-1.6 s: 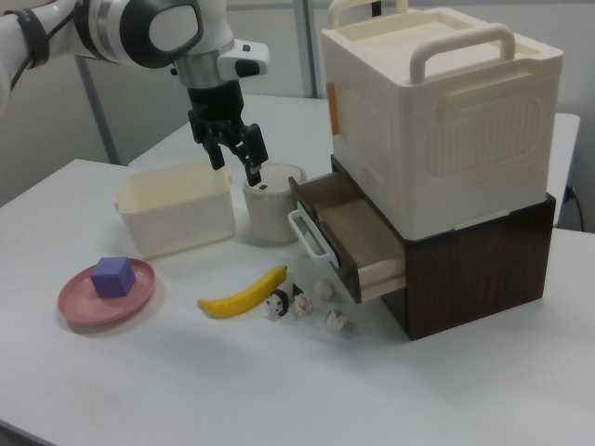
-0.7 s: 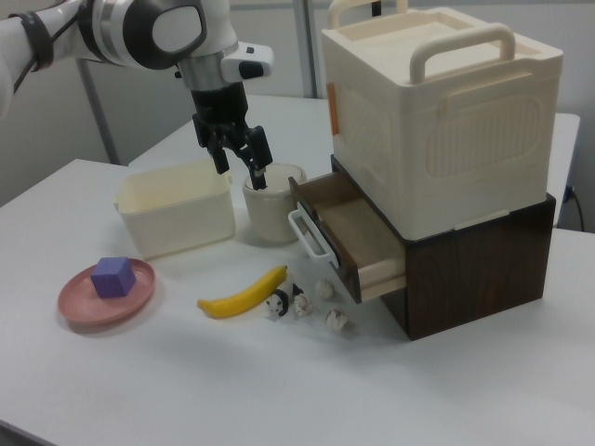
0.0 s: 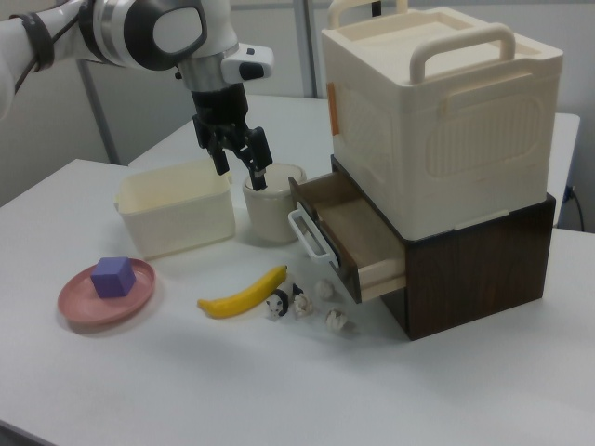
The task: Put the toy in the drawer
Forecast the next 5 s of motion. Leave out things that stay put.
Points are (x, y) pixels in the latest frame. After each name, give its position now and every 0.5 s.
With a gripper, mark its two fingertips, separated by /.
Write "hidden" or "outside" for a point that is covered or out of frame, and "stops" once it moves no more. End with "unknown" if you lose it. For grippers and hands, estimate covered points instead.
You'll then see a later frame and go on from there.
panda toy: (284, 298) (284, 298) (284, 298) (284, 298) (284, 298) (284, 298) (284, 298) (286, 296) (289, 294) (286, 271) (270, 246)
crumpled paper ball: (303, 306) (303, 306) (303, 306) (303, 306) (303, 306) (303, 306) (303, 306) (302, 305) (301, 305) (296, 283) (280, 258)
gripper: (263, 190)/(230, 176) (263, 190)/(230, 176) (261, 191)/(228, 177) (256, 197)/(223, 184) (255, 202)/(222, 188) (274, 237)/(238, 224) (291, 282)/(256, 270) (302, 308)/(269, 296) (294, 313)/(282, 309) (295, 291)/(283, 288) (261, 246)/(247, 243)

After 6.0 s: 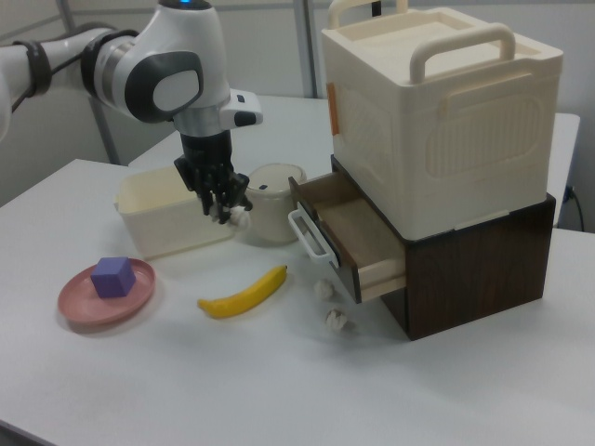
panda toy: (229, 206) (236, 201) (244, 196) (268, 198) (299, 201) (326, 210) (344, 228) (363, 246) (367, 250) stops
crumpled paper ball: (239, 218) (246, 214) (252, 209) (272, 214) (295, 222) (313, 228) (319, 234) (324, 239) stops
gripper: (228, 222)/(214, 216) (220, 204)/(206, 199) (236, 210)/(222, 204) (270, 209)/(260, 201) (305, 226)/(298, 215) (316, 224)/(308, 212) (331, 238)/(313, 206) (328, 232)/(309, 200) (280, 218)/(253, 192) (243, 213)/(206, 202) (246, 206)/(208, 196)

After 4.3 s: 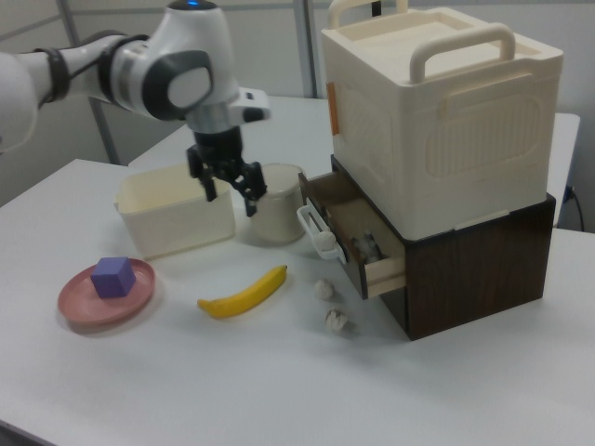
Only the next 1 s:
gripper: (256, 217)/(220, 203) (246, 207)/(208, 197) (245, 206)/(207, 197)

